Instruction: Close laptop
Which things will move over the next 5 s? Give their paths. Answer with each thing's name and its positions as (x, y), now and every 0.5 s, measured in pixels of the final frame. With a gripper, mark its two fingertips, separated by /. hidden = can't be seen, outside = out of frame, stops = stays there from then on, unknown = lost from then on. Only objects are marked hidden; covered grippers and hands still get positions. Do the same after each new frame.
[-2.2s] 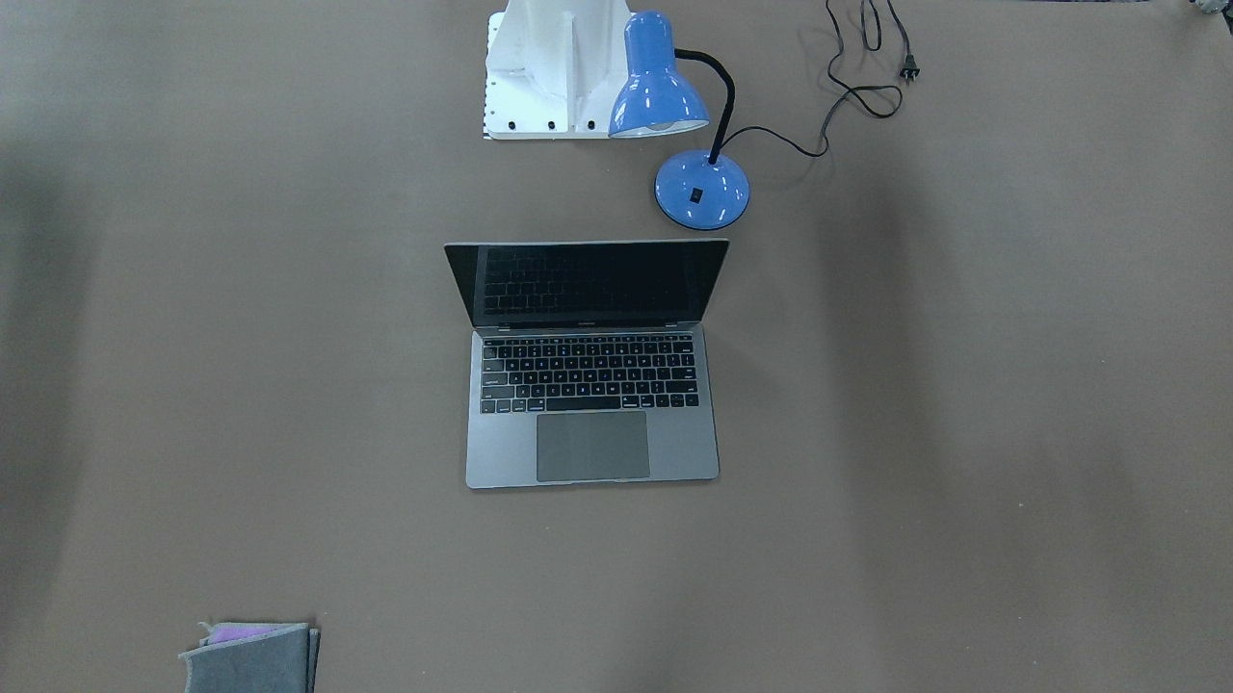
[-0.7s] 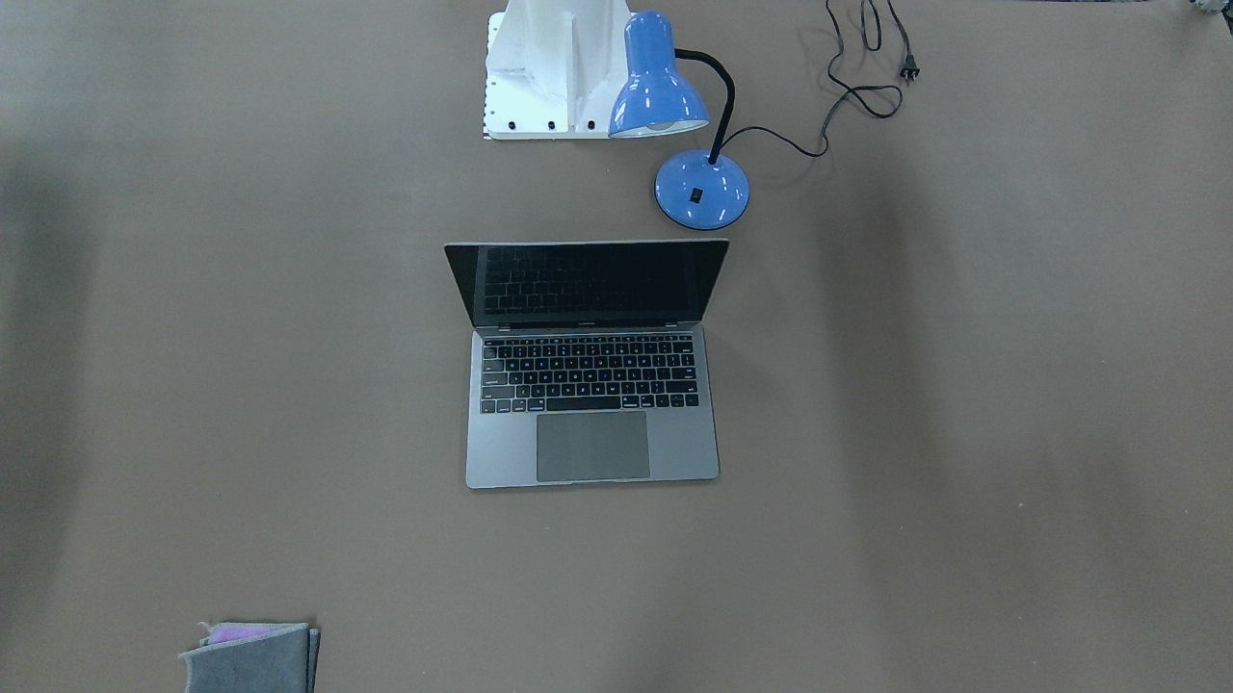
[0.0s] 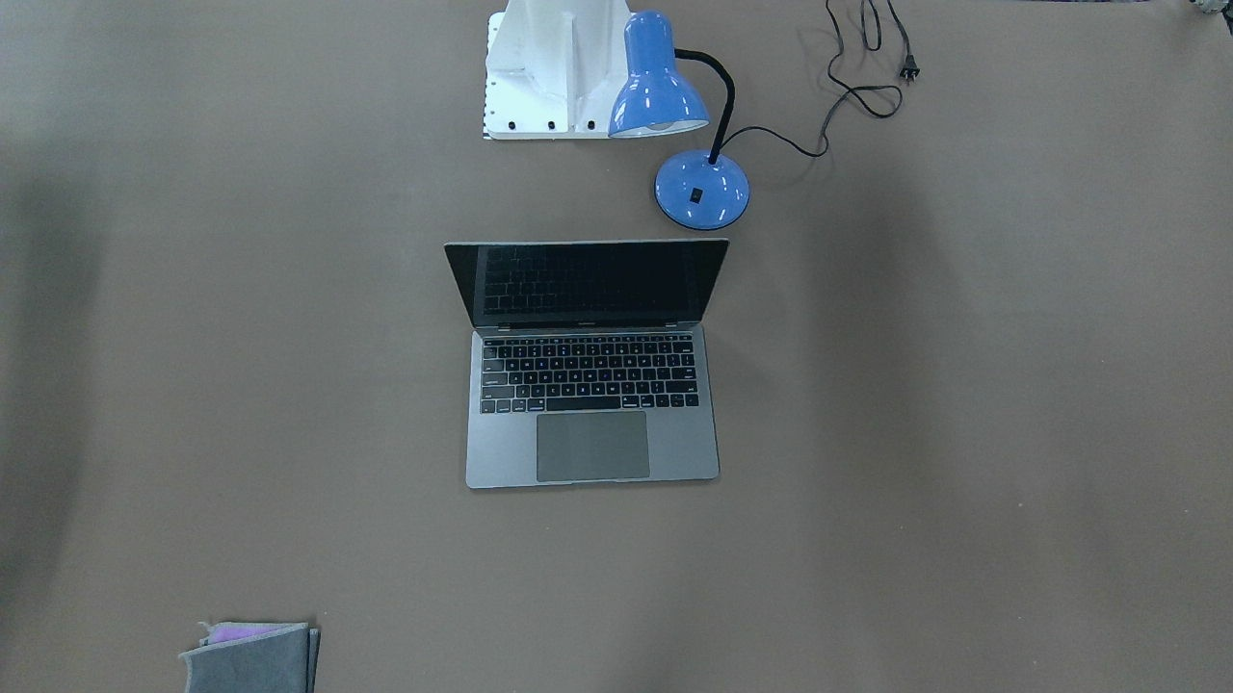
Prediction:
grey laptop: (589, 364) (589, 364) (589, 364) (589, 364) (589, 364) (589, 364) (589, 364) (589, 364) (589, 366) (589, 380) (590, 391)
robot's left gripper: outside outside/(1185, 306) (945, 278)/(884, 272) (808, 250)/(753, 241) (761, 234)/(740, 230) (725, 212)/(725, 212) (699, 203)/(699, 203) (685, 213)/(685, 213) (680, 223)/(680, 223) (665, 241)/(665, 241) (657, 273)/(657, 273)
robot's right gripper: outside outside (65, 309)/outside (211, 253)/(163, 264) (276, 198)/(252, 205) (316, 168)/(316, 168) (406, 150)/(406, 150) (450, 189)/(450, 189) (459, 224)/(459, 224) (454, 266)/(454, 266) (472, 300)/(472, 300)

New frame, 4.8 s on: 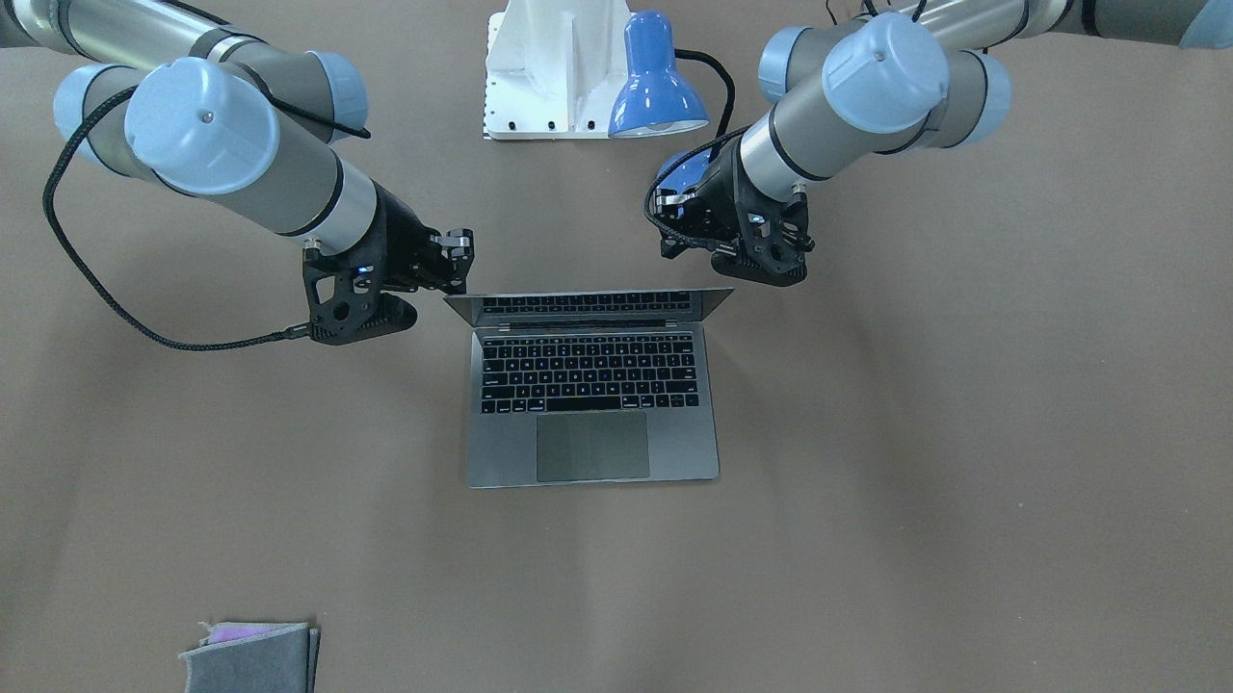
robot's left gripper: (662, 255)/(662, 255) (650, 311)/(650, 311) (662, 361)/(662, 361) (662, 419)/(662, 419) (667, 454)/(667, 454) (663, 455)/(663, 455) (658, 456)/(658, 456) (681, 454)/(672, 454) (899, 449)/(838, 447) (1206, 363)/(1114, 360) outside
robot's right gripper: (465, 290)/(465, 290) (477, 320)/(477, 320) (506, 407)/(506, 407) (519, 458)/(519, 458) (532, 465)/(532, 465) (538, 459)/(538, 459) (538, 473)/(538, 473) (490, 477)/(459, 480) (298, 486)/(214, 501) outside outside

